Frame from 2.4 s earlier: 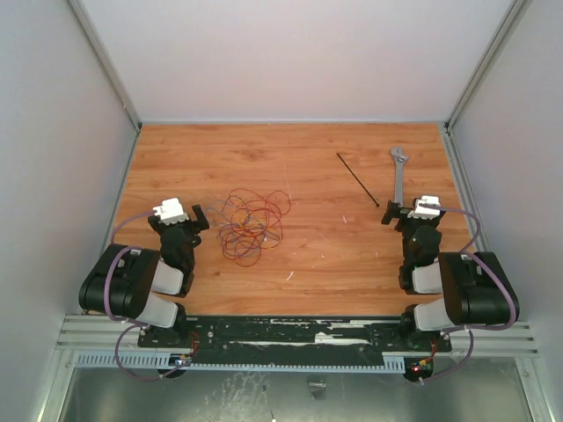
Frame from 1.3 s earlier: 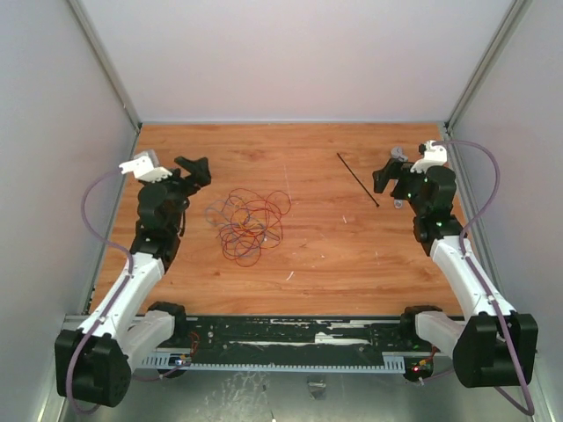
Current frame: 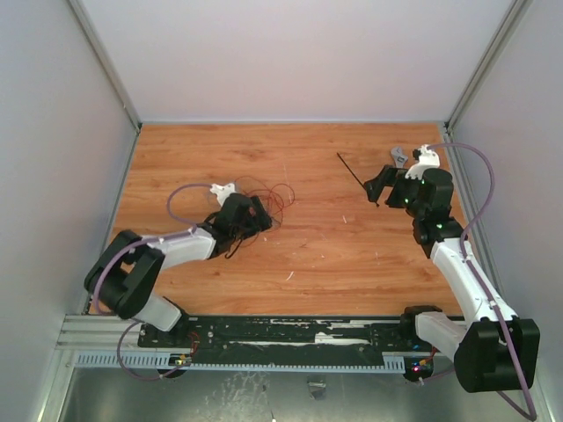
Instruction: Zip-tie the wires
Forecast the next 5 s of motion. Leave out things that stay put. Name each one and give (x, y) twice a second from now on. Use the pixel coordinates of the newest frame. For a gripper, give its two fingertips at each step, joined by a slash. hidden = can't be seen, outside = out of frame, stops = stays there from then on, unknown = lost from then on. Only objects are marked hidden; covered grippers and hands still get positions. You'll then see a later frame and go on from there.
dark purple wire: (243, 215) (253, 178) (254, 169) (253, 168) (254, 147) (257, 112) (264, 119) (258, 137) (257, 144) (294, 128) (420, 142)
light blue wire: (241, 209) (250, 170) (252, 161) (250, 160) (252, 155) (255, 147) (274, 173) (269, 183) (266, 185) (265, 179) (229, 165)
yellow wire: (249, 213) (258, 176) (258, 167) (257, 167) (259, 159) (264, 146) (282, 161) (276, 169) (271, 172) (260, 168) (225, 164)
tangle of red wires: (256, 210) (264, 177) (262, 170) (257, 171) (257, 163) (261, 148) (275, 173) (271, 184) (271, 189) (263, 180) (225, 178)
left gripper: (256, 197)/(270, 225) (249, 153)/(264, 180) (227, 144)/(249, 171) (199, 156)/(230, 175) (188, 162)/(224, 177) (190, 162)/(227, 177) (198, 156)/(240, 168) (216, 134)/(256, 141) (239, 113)/(261, 128) (218, 109)/(223, 111) (179, 113)/(191, 131)
right gripper: (385, 167)/(369, 199) (357, 177)/(343, 207) (302, 162)/(293, 192) (264, 164)/(264, 190) (252, 129)/(256, 146) (255, 63)/(257, 69) (256, 61)/(257, 64) (249, 82)/(249, 85) (248, 95)/(249, 99) (313, 88)/(315, 91) (423, 90)/(425, 92)

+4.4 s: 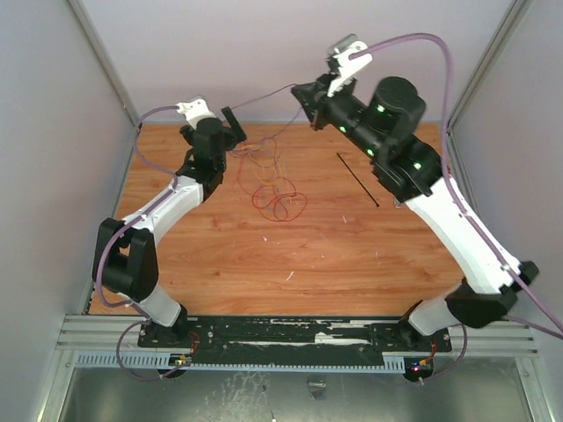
dark purple wire: (268, 126) (432, 141) (349, 151) (327, 181) (304, 207) (300, 201) (296, 201) (302, 197) (316, 189) (363, 166) (373, 174)
light blue wire: (272, 181) (229, 165) stops
yellow wire: (267, 169) (225, 164) stops
tangle of red wires: (270, 180) (225, 178) stops
left gripper: (225, 108)/(230, 107) (180, 114)/(189, 132) (176, 106)/(204, 123) (235, 124)/(258, 142) (287, 140)/(307, 161) (286, 160)/(305, 178) (294, 167)/(310, 183) (290, 180)/(297, 184) (279, 182)/(282, 185) (313, 165)/(315, 169) (330, 180)/(332, 184)
right gripper: (292, 88)/(293, 91) (431, 86)/(434, 89) (372, 109)/(373, 112) (338, 138)/(338, 142) (307, 164)/(307, 168) (304, 163)/(304, 166) (302, 163)/(302, 166) (310, 163)/(310, 166) (332, 158)/(332, 161) (389, 130)/(391, 132) (392, 165)/(395, 168)

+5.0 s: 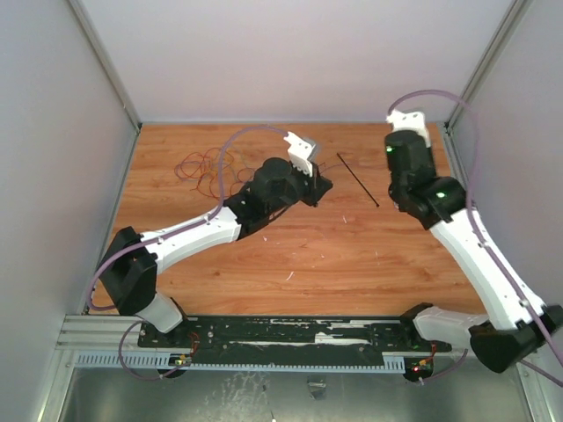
dark purple wire: (374, 174) (345, 209) (326, 232) (323, 235) (321, 239) (320, 240) (322, 242) (327, 237) (323, 238) (312, 242) (305, 244)
left gripper: (331, 181)/(333, 185) (282, 218)/(284, 222) (250, 242)/(252, 246) (245, 245)/(248, 248) (241, 247)/(244, 251) (238, 249)/(241, 252) (235, 252)/(238, 254) (235, 252)/(237, 254) (239, 242)/(242, 250) (236, 219)/(244, 242) (233, 200)/(245, 230)
right gripper: (392, 167)/(395, 170) (355, 188)/(361, 211) (343, 198)/(347, 232) (370, 188)/(363, 222) (398, 179)/(379, 212) (415, 199)/(399, 223) (421, 220)/(420, 231) (429, 221)/(433, 229) (427, 215)/(441, 235) (419, 204)/(439, 226) (413, 192)/(429, 214)

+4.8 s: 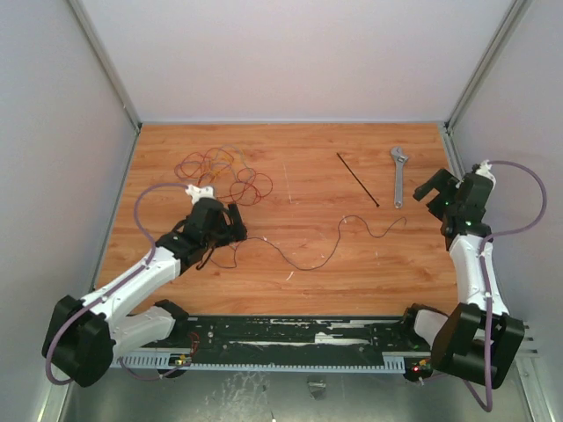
light blue wire: (229, 165) (229, 165) (229, 165) (229, 165) (229, 165) (226, 156) (242, 117) (264, 89) (254, 104) (268, 94) (262, 100)
left gripper: (232, 204)/(245, 237) (233, 194)/(247, 216) (235, 184)/(249, 195) (236, 173)/(252, 174) (242, 176)/(251, 176) (241, 146)/(245, 146) (236, 77)/(240, 79) (250, 48)/(251, 53) stops
right gripper: (415, 195)/(436, 216) (408, 186)/(417, 210) (401, 176)/(397, 205) (394, 166)/(378, 199) (394, 166)/(377, 199) (390, 165)/(371, 196) (366, 159)/(346, 183) (327, 148)/(307, 163) (302, 139)/(280, 155) (292, 141)/(270, 160) (292, 148)/(271, 169)

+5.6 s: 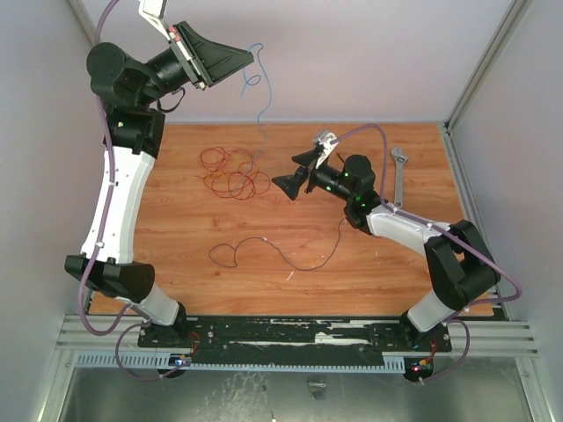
light blue wire: (255, 107) (268, 106) (259, 108) (265, 106) (262, 107) (262, 109) (277, 130) (297, 176) (305, 212) (308, 230) (303, 235)
left gripper: (252, 54)/(253, 59) (252, 54)/(253, 59) (249, 55)/(251, 60) (248, 55)/(250, 61) (248, 55)/(250, 61) (248, 55)/(250, 61) (236, 87)/(237, 92) (235, 163)/(236, 166) (239, 221)/(241, 225) (243, 239)/(244, 244) (248, 245)/(249, 250)
right gripper: (292, 157)/(273, 180) (300, 153)/(278, 173) (303, 142)/(280, 161) (295, 145)/(277, 167) (284, 144)/(269, 164) (270, 147)/(261, 159) (298, 153)/(297, 159) (336, 168)/(338, 172) (357, 191)/(361, 194) (370, 219)/(374, 222) (368, 223)/(374, 227)

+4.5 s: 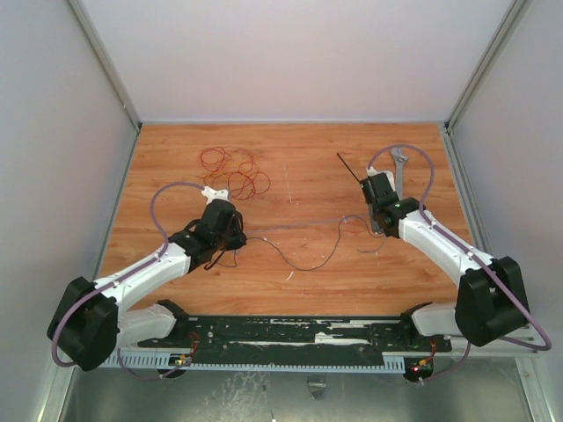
light blue wire: (308, 231) (303, 236) (298, 239) (294, 239) stops
yellow wire: (233, 169) (233, 169) (233, 169) (233, 169) (233, 169) (233, 169) (233, 169) (233, 169) (239, 163) (252, 71) (253, 62)
tangle of red wires: (233, 175) (233, 175) (233, 175) (233, 175) (233, 175) (233, 175) (233, 175) (233, 175) (236, 175) (256, 162) (264, 165)
left gripper: (244, 240)/(245, 244) (248, 245)/(249, 250) (252, 247)/(253, 254) (253, 231)/(259, 252) (253, 201)/(263, 237) (257, 163)/(264, 197) (263, 125)/(267, 156) (260, 157)/(266, 161) (260, 145)/(265, 146) (233, 20)/(235, 24) (252, 30)/(254, 34)
right gripper: (370, 221)/(375, 223) (367, 223)/(374, 227) (363, 222)/(371, 230) (354, 207)/(362, 231) (346, 192)/(352, 227) (348, 184)/(352, 220) (352, 179)/(354, 216) (352, 178)/(354, 215) (352, 176)/(354, 214) (349, 166)/(344, 200) (340, 148)/(316, 168)

